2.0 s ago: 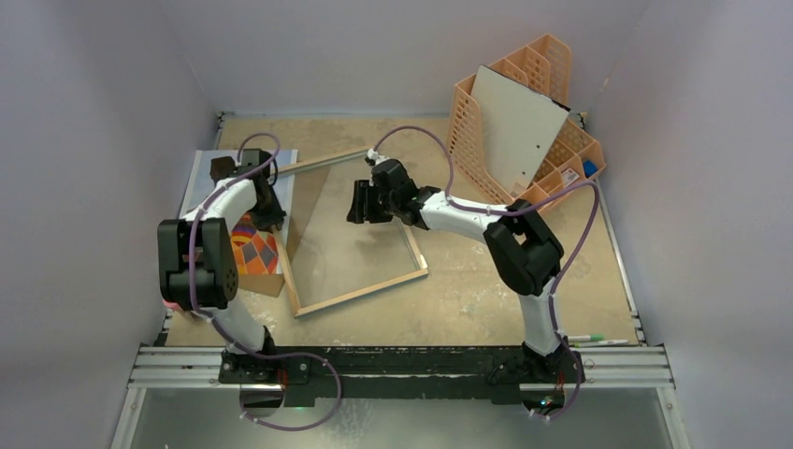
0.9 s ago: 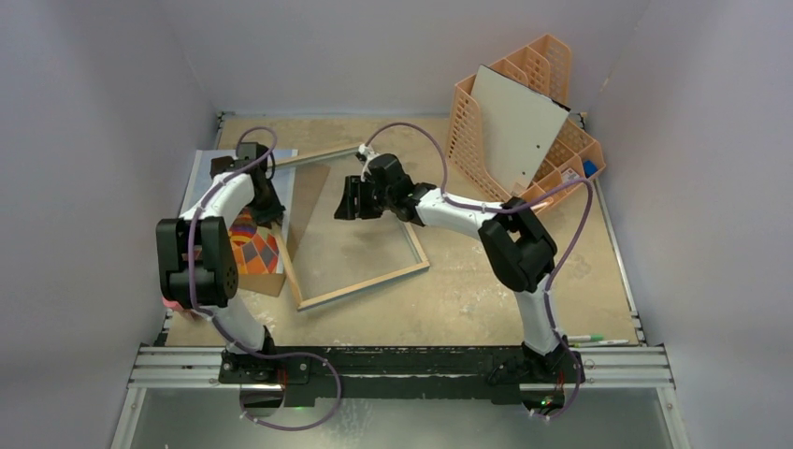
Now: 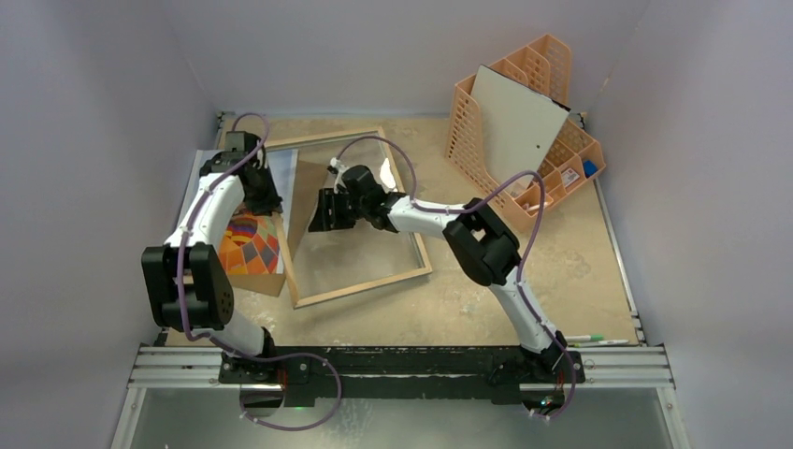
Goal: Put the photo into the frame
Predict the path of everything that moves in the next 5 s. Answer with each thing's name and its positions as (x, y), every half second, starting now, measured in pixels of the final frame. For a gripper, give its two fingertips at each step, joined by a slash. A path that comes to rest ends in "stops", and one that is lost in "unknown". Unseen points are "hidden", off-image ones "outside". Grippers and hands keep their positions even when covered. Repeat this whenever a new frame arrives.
wooden picture frame: (341, 212) (347, 201) (336, 204) (341, 201) (364, 204) (386, 216) (391, 222) (392, 223) (395, 222) (400, 220) (401, 218)
robot's left gripper: (275, 211)/(281, 209) (279, 203)/(285, 201) (275, 213)/(280, 210) (272, 209)/(277, 206) (315, 211)/(320, 209) (326, 218)/(331, 216) (317, 220)/(337, 212) (271, 206)/(291, 192) (279, 240)/(296, 226) (290, 257)/(303, 243) (295, 261)/(310, 244)
robot's right gripper: (310, 229)/(322, 228) (308, 232)/(321, 230) (328, 185)/(344, 183) (385, 189)/(403, 191) (392, 202)/(411, 204) (394, 207)/(413, 209) (391, 216)/(409, 218) (325, 210)/(341, 210) (307, 237)/(321, 236) (318, 231)/(334, 229) (319, 233)/(333, 231)

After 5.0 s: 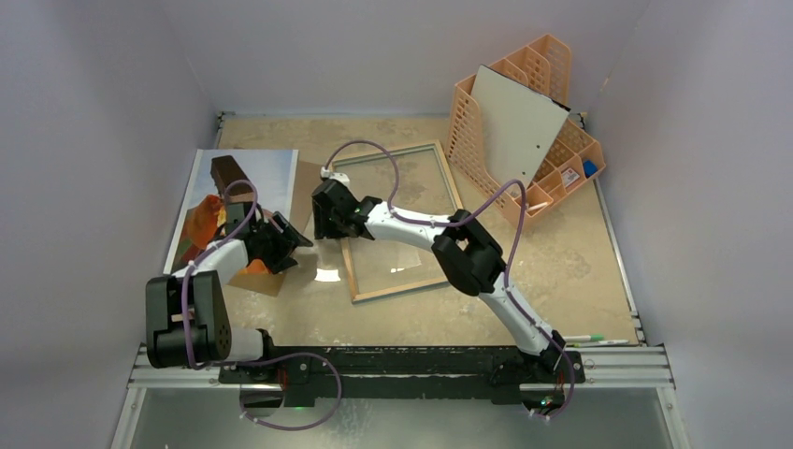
clear plastic sheet: (337, 228) (337, 228) (338, 227) (341, 225) (341, 224) (342, 223) (345, 222) stops
robot's left gripper: (295, 261)/(310, 244) (287, 259)/(306, 239) (292, 252)/(312, 233) (300, 251)/(314, 231) (304, 246)/(315, 229) (299, 243)/(315, 225) (302, 235)/(320, 217) (305, 233)/(320, 217) (310, 234)/(320, 220) (302, 233)/(314, 216) (305, 223)/(321, 204)
robot's right gripper: (319, 232)/(333, 231) (317, 232)/(331, 231) (318, 231)/(331, 230) (318, 233)/(329, 233) (317, 235)/(327, 235) (317, 235)/(327, 235) (322, 229)/(332, 230) (325, 227)/(338, 227) (338, 225)/(351, 224) (342, 226)/(354, 225) (353, 233)/(365, 233)

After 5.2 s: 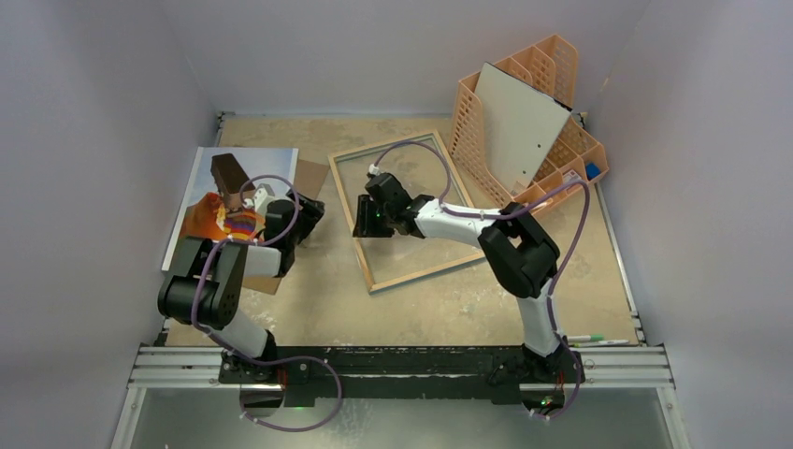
clear plastic sheet: (352, 218) (353, 217) (353, 217) (353, 217) (353, 217) (353, 217) (342, 206) (322, 200) (301, 192) (290, 184) (288, 180)
robot's left gripper: (308, 220)/(322, 203) (320, 222)/(329, 209) (311, 218)/(319, 202) (312, 213)/(319, 198) (319, 209)/(326, 195) (326, 207)/(327, 206) (305, 183)/(307, 182) (276, 182)/(278, 182) (256, 156)/(259, 156) (243, 130)/(246, 130) (252, 120)/(255, 119)
robot's right gripper: (355, 233)/(367, 233) (357, 232)/(368, 232) (363, 228)/(374, 228) (388, 218)/(405, 219) (382, 222)/(398, 220) (378, 219)/(394, 216) (392, 220)/(413, 219) (436, 207)/(458, 208) (467, 215)/(494, 216) (465, 219)/(491, 219) (471, 228)/(477, 228)

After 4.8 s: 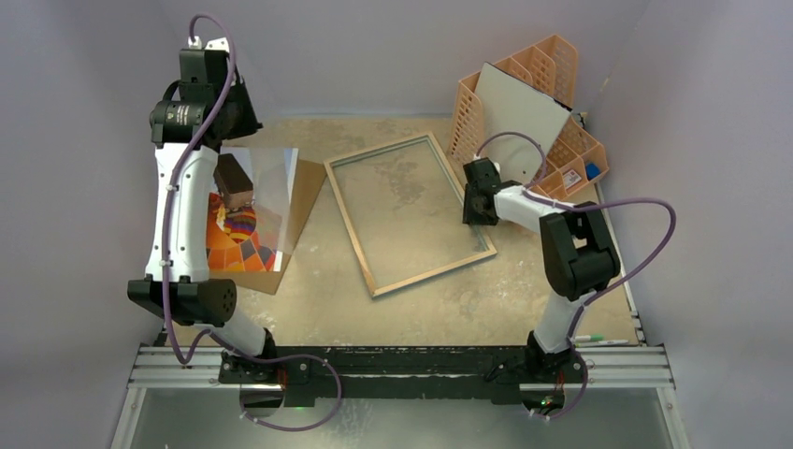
wooden picture frame: (406, 210) (395, 216) (390, 226) stops
clear plastic sheet: (287, 181) (290, 177) (305, 169) (351, 144) (379, 114) (384, 103) (385, 108) (380, 113) (381, 168) (383, 211) (384, 221)
robot's left gripper: (252, 124)/(254, 123) (259, 111)/(261, 110) (271, 107)/(273, 106) (299, 102)/(301, 102) (312, 66)/(312, 67) (309, 67)/(309, 68) (311, 58)/(311, 59) (295, 82)/(309, 79) (273, 172)/(298, 157) (295, 228)/(313, 213) (301, 232)/(319, 219)
robot's right gripper: (470, 221)/(482, 222) (458, 244)/(461, 244) (453, 259)/(456, 259) (434, 200)/(463, 205) (453, 80)/(477, 85) (453, 87)/(467, 76) (463, 120)/(463, 117) (449, 128)/(449, 128) (435, 170)/(435, 170) (418, 201)/(418, 201) (413, 199)/(413, 199)

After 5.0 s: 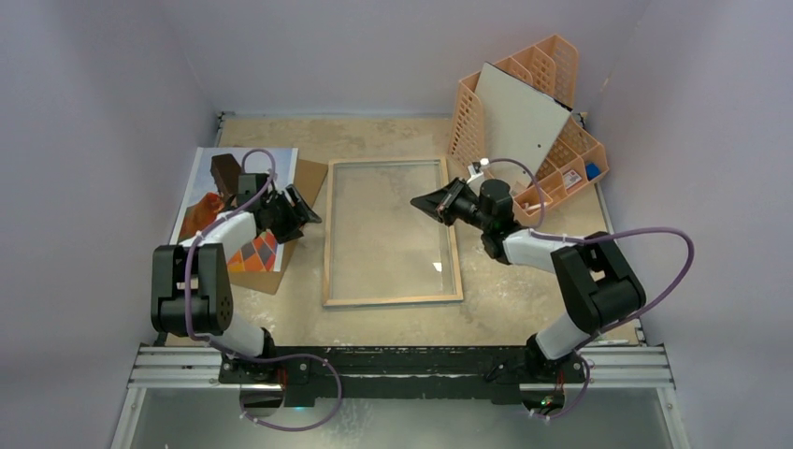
robot's left gripper: (302, 232)/(320, 219) (306, 231)/(322, 219) (310, 233)/(325, 221) (313, 231)/(326, 220) (315, 229)/(327, 220) (317, 229)/(329, 220) stops

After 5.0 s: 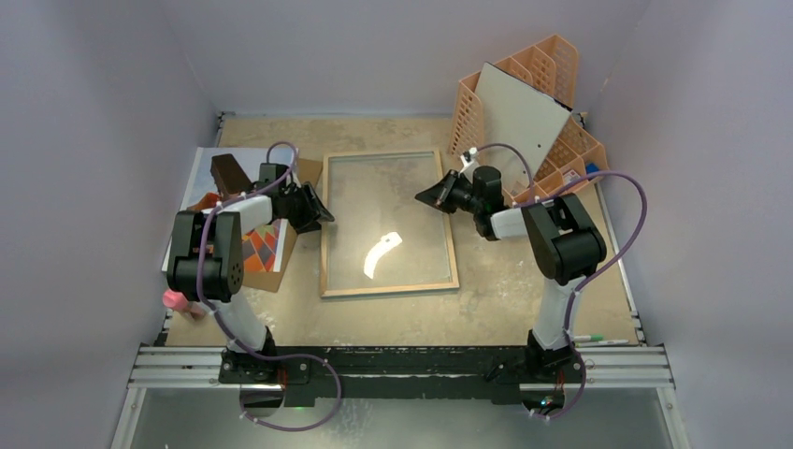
robot's right gripper: (416, 195)/(416, 195) (414, 189)/(414, 189) (411, 187)/(411, 187) (409, 195)/(409, 195) (409, 198)/(409, 198) (409, 201)/(409, 202) (409, 203)/(410, 204) (407, 207)/(413, 211) (420, 195)/(441, 207) (434, 211)/(460, 221) (429, 221)/(452, 229)

